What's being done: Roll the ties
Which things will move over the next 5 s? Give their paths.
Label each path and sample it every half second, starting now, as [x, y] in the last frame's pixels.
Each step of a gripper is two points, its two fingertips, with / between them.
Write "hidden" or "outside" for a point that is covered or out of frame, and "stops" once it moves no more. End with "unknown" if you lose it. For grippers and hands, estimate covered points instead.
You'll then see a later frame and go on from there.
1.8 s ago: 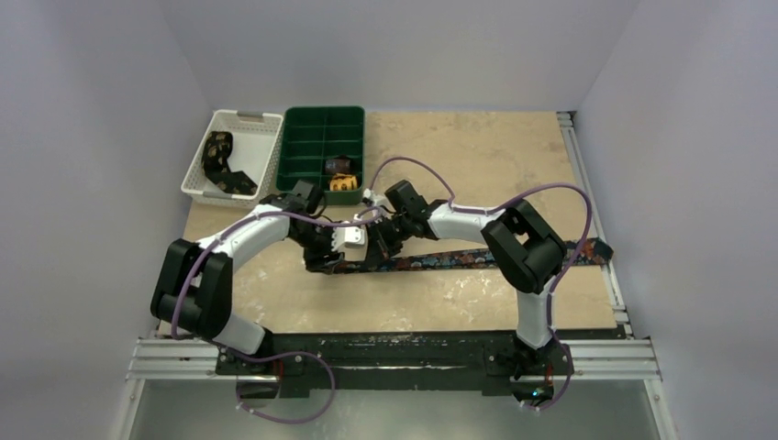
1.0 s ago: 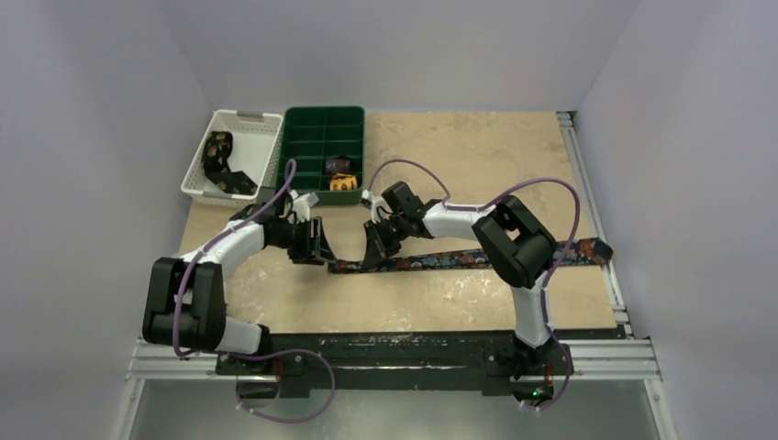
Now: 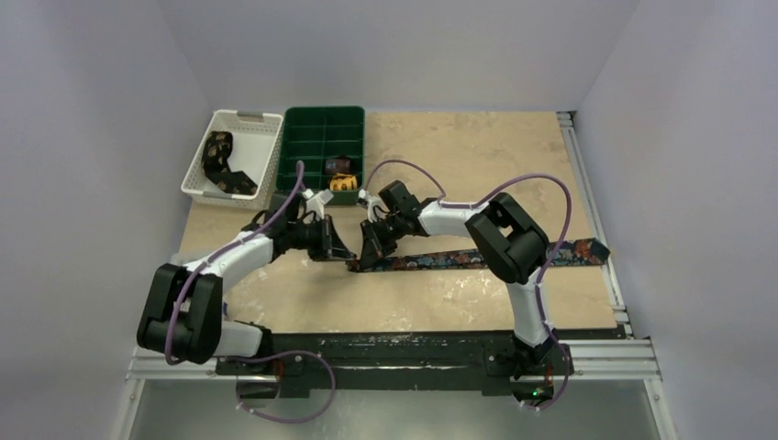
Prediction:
robot's left gripper: [353, 259]/[353, 259] [354, 259]/[354, 259] [363, 252]/[363, 252] [366, 259]/[374, 256] [370, 258]/[370, 258] [368, 262]/[368, 262] [368, 262]/[368, 262] [344, 248]/[352, 245] [353, 264]/[354, 263] [366, 260]/[366, 260] [369, 262]/[369, 262]
robot's right gripper: [361, 266]/[361, 266] [363, 259]/[365, 258] [377, 252]/[383, 251] [375, 255]/[381, 254] [375, 259]/[379, 259] [370, 263]/[374, 264] stops

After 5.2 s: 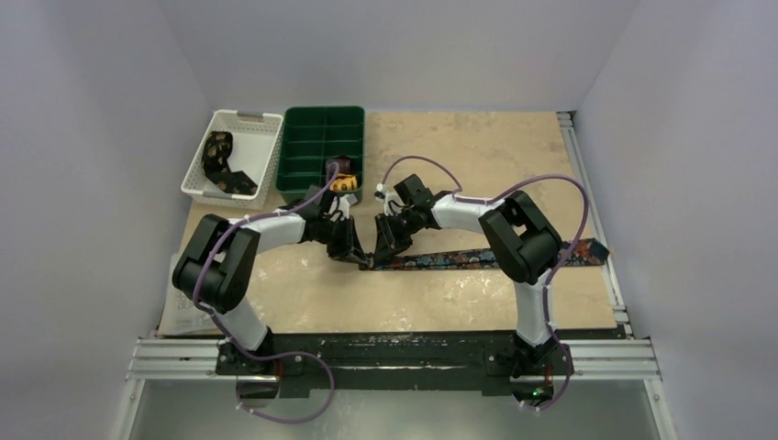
robot's left gripper: [366, 264]/[366, 264] [366, 264]/[366, 264] [366, 264]/[366, 264] [366, 263]/[368, 263] [347, 238]/[363, 252] [370, 248]/[374, 277] [375, 260]/[383, 284] [387, 263]/[392, 279] [390, 264]/[394, 275] [377, 259]/[384, 272] [377, 267]/[382, 277]
robot's right gripper: [374, 261]/[376, 261] [368, 250]/[374, 249] [370, 258]/[374, 258] [372, 258]/[372, 258] [372, 260]/[372, 260] [379, 266]/[379, 266] [383, 265]/[383, 265] [385, 267]/[385, 267] [390, 266]/[390, 266] stops

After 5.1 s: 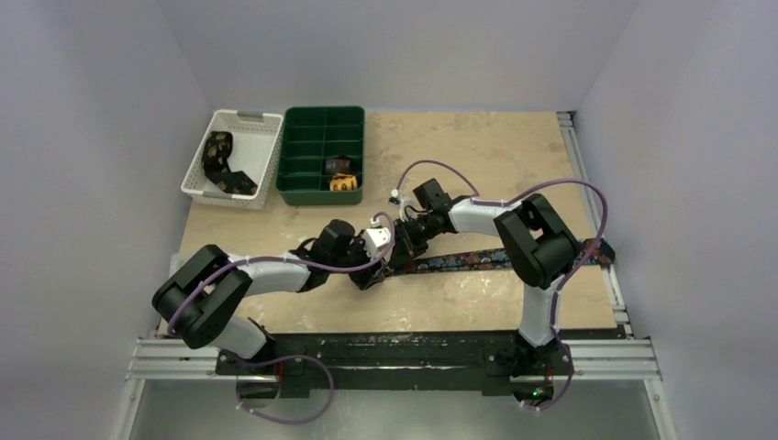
robot's left gripper: [374, 263]/[383, 278] [377, 268]/[383, 279] [380, 268]/[383, 275] [391, 262]/[394, 269] [388, 264]/[394, 275] [389, 258]/[398, 277] [388, 259]/[396, 278] [394, 262]/[399, 273] [387, 259]/[393, 273] [387, 264]/[390, 273] [399, 260]/[402, 268]

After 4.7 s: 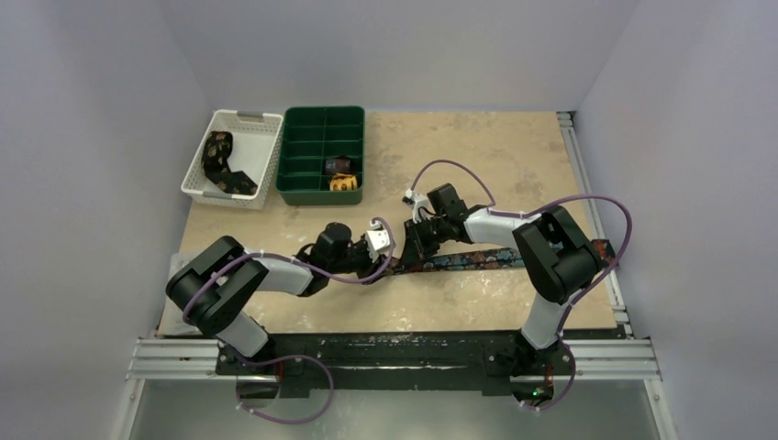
robot's left gripper: [389, 263]/[393, 272] [400, 260]/[404, 268] [402, 263]/[404, 269] [407, 264]/[408, 270] [407, 264]/[408, 271] [404, 264]/[407, 280] [394, 258]/[401, 278] [412, 257]/[416, 272] [407, 259]/[410, 278] [398, 260]/[402, 274] [412, 262]/[414, 270]
robot's right gripper: [402, 264]/[402, 264] [403, 263]/[403, 263] [407, 262]/[411, 261] [410, 251]/[416, 251] [409, 261]/[410, 261] [413, 264]/[413, 264] stops

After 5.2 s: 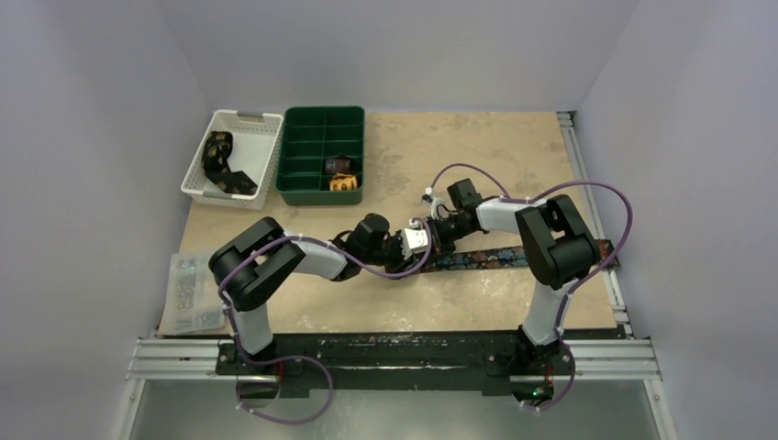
robot's left gripper: [417, 261]/[420, 271] [410, 259]/[415, 277] [400, 258]/[406, 274] [413, 261]/[416, 270] [414, 263]/[416, 272] [414, 264]/[416, 272] [414, 264]/[416, 272] [413, 262]/[416, 273] [409, 260]/[414, 276] [414, 262]/[417, 273] [418, 260]/[422, 272]

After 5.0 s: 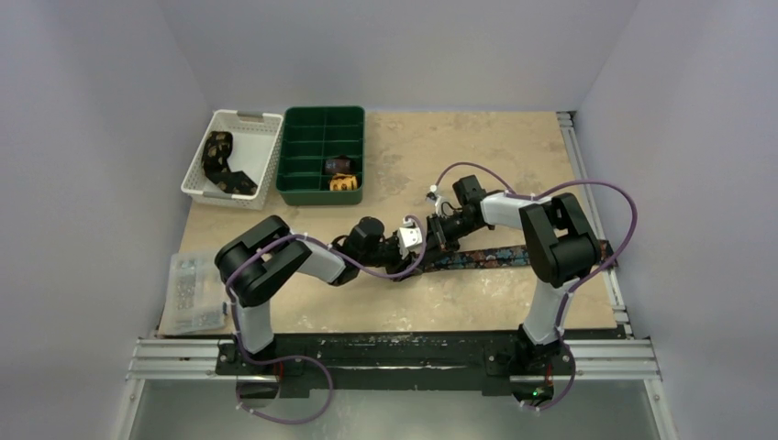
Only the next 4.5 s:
robot's left gripper: [418, 260]/[422, 272] [417, 260]/[421, 271] [418, 262]/[421, 270] [418, 261]/[420, 269] [416, 263]/[418, 271] [414, 258]/[419, 273] [415, 252]/[422, 271] [417, 265]/[418, 269] [418, 256]/[419, 260] [409, 253]/[410, 257]
robot's right gripper: [421, 264]/[421, 264] [420, 264]/[420, 264] [421, 264]/[421, 264] [423, 257]/[428, 257] [411, 259]/[417, 259] [415, 262]/[415, 262] [419, 261]/[419, 261] [424, 261]/[424, 261] [440, 252]/[444, 251] [442, 259]/[445, 259]

